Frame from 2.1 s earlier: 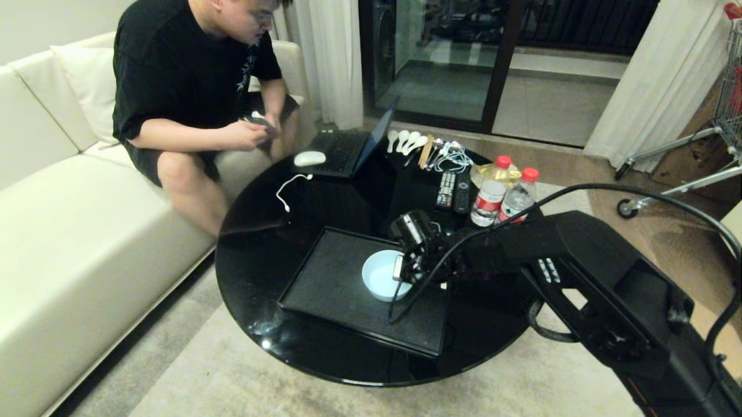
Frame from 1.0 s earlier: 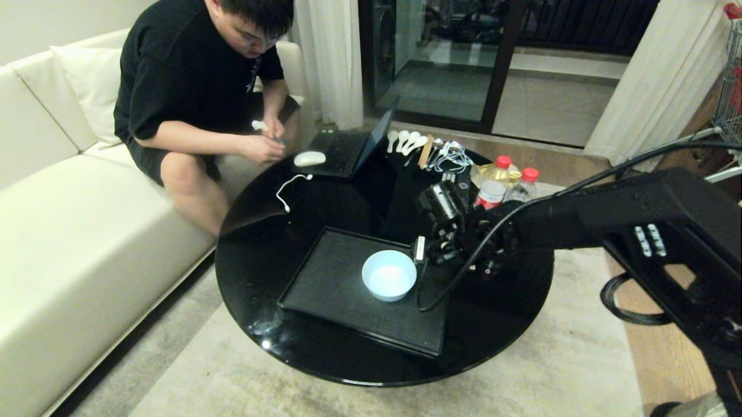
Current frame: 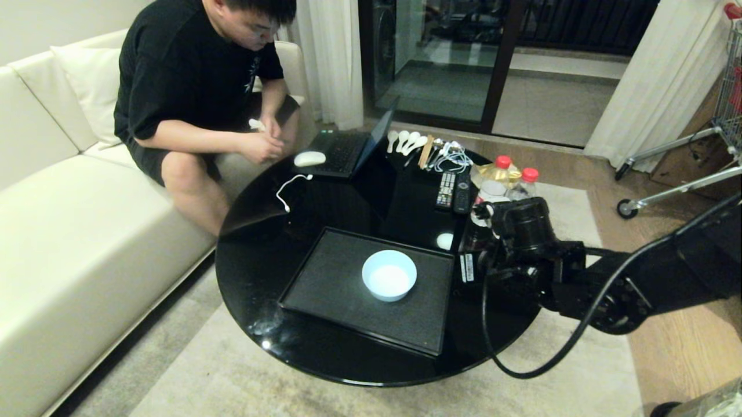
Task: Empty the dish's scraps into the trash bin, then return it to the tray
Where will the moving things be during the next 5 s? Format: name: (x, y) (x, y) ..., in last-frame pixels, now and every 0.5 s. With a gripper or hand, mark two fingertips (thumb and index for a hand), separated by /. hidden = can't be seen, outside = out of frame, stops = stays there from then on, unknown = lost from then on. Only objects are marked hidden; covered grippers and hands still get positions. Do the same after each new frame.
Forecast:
human hand on the left: (279, 140)/(283, 147) (261, 68)/(270, 72) (238, 31)/(250, 33) (215, 14)/(227, 12) (218, 15)/(230, 15) (220, 16)/(232, 18) (224, 18)/(234, 21) (228, 20)/(236, 24) (231, 21)/(239, 24) (236, 31)/(244, 32) (255, 55)/(262, 59)
robot's right gripper: (471, 256)/(472, 255) (508, 266)/(510, 266) (562, 294)/(564, 294) (620, 333)/(621, 333) (685, 385)/(687, 385) outside outside outside outside outside outside

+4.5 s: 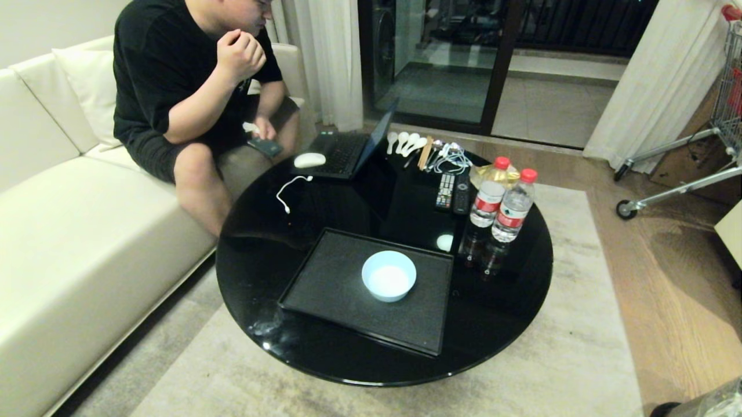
dark smartphone: (265, 147) (274, 133) (282, 120) (290, 114) (294, 142) (286, 162) (278, 179) stops
crumpled white tissue: (250, 127) hidden hidden hidden (270, 123) (260, 130) (250, 138) (247, 137) (245, 137) (241, 136) (248, 138)
human hand on the left: (236, 31)/(245, 32) (256, 57)/(264, 61) (275, 83)/(283, 89) (291, 108)/(298, 116) (292, 133)/(300, 142) (284, 153)/(286, 166) (275, 169)/(272, 185) stops
human hand on the right: (261, 133)/(268, 142) (268, 127)/(274, 137) (274, 120)/(280, 132) (278, 116)/(284, 128) (271, 123)/(277, 134) (263, 131)/(269, 141) (255, 139)/(262, 147) (253, 137)/(260, 146) (252, 138)/(259, 146) (247, 137)/(255, 145) (257, 140)/(264, 148)

